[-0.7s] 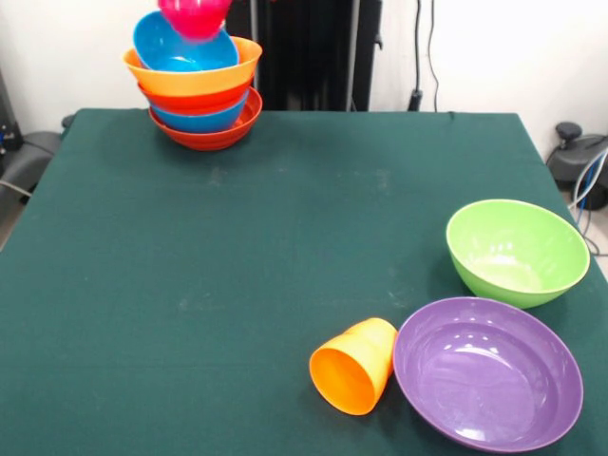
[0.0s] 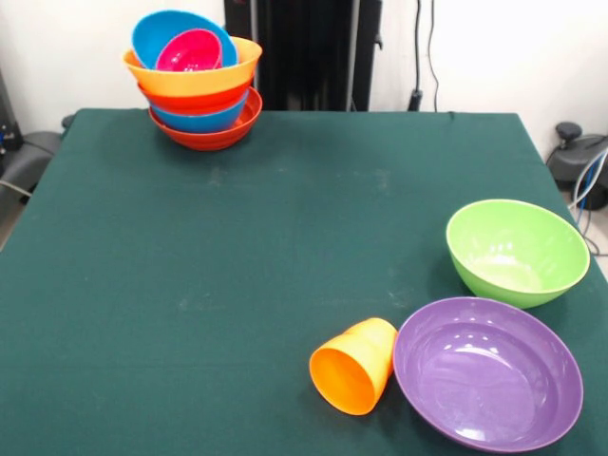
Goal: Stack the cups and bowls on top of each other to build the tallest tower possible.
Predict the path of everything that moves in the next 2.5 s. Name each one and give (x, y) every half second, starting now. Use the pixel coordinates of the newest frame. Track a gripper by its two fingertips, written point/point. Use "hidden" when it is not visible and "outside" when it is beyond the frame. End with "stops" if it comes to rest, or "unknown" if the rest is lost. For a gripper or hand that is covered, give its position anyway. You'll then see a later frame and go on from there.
robot gripper: outside outside outside (186, 1)/(222, 18) (177, 36)/(214, 55) (171, 83)/(211, 102)

